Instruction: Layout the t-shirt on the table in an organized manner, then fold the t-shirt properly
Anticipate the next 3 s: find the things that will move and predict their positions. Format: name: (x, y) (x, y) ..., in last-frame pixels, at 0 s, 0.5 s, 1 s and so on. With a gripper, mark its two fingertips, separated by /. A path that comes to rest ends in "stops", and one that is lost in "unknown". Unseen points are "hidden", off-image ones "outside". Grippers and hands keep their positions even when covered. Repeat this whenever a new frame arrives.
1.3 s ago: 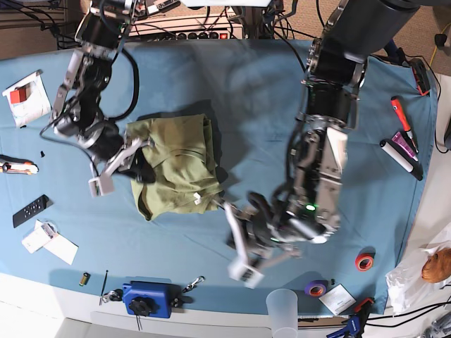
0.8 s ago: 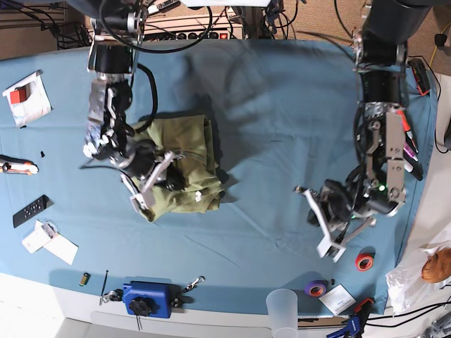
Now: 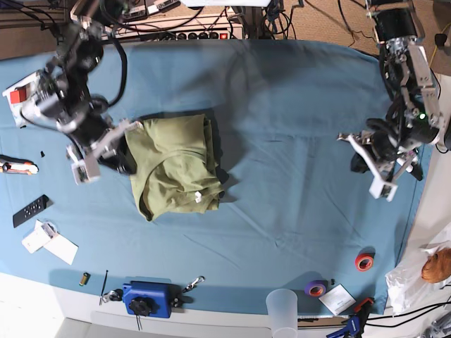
robot's left gripper: (356, 174)/(355, 173) (375, 112)/(374, 111) (370, 47)/(369, 47) (372, 7)/(371, 6) outside outside outside
robot's right gripper: (137, 164)/(136, 164) (116, 85)/(116, 85) (122, 27)/(122, 27) outside outside outside (155, 4)/(155, 5)

